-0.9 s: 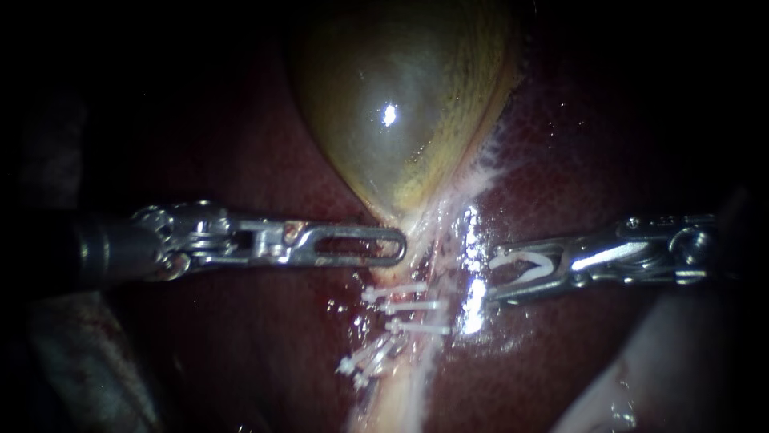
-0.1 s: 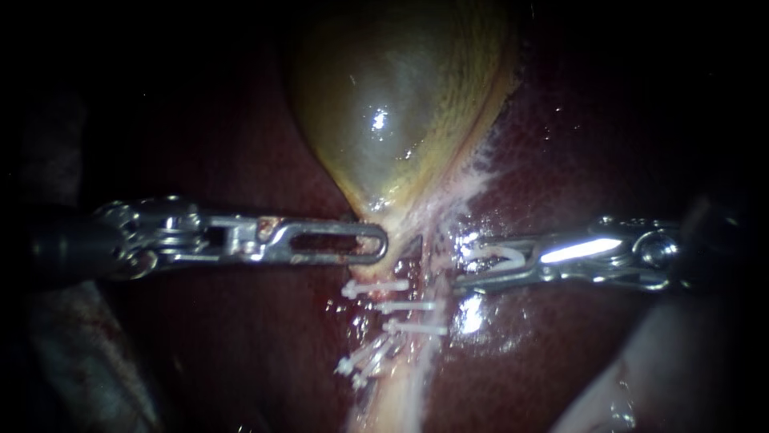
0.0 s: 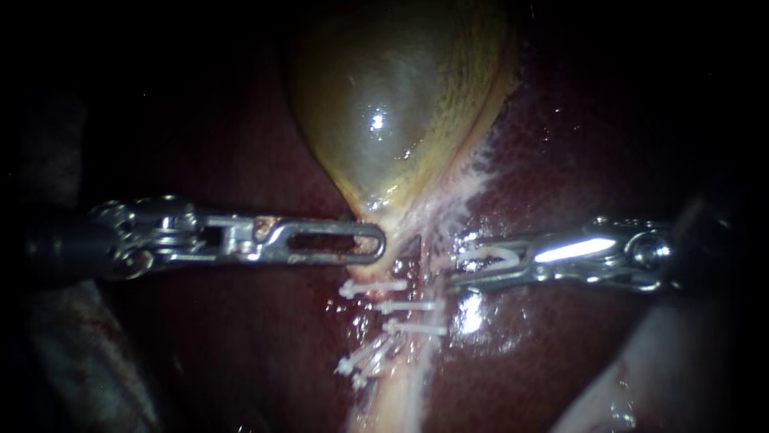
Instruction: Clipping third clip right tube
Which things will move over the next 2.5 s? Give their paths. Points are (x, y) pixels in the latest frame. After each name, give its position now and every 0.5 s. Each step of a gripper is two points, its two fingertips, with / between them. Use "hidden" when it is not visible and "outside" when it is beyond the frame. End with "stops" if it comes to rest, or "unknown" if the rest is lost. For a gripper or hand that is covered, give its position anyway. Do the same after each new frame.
white surgical clip: (485, 263) (453, 266) (436, 266) (421, 265) (413, 265) (412, 265)
right gripper: (455, 247)/(447, 289) (423, 251)/(414, 291) (407, 249)/(398, 288) (395, 252)/(392, 285) (389, 259)/(386, 273) (388, 259)/(384, 272)

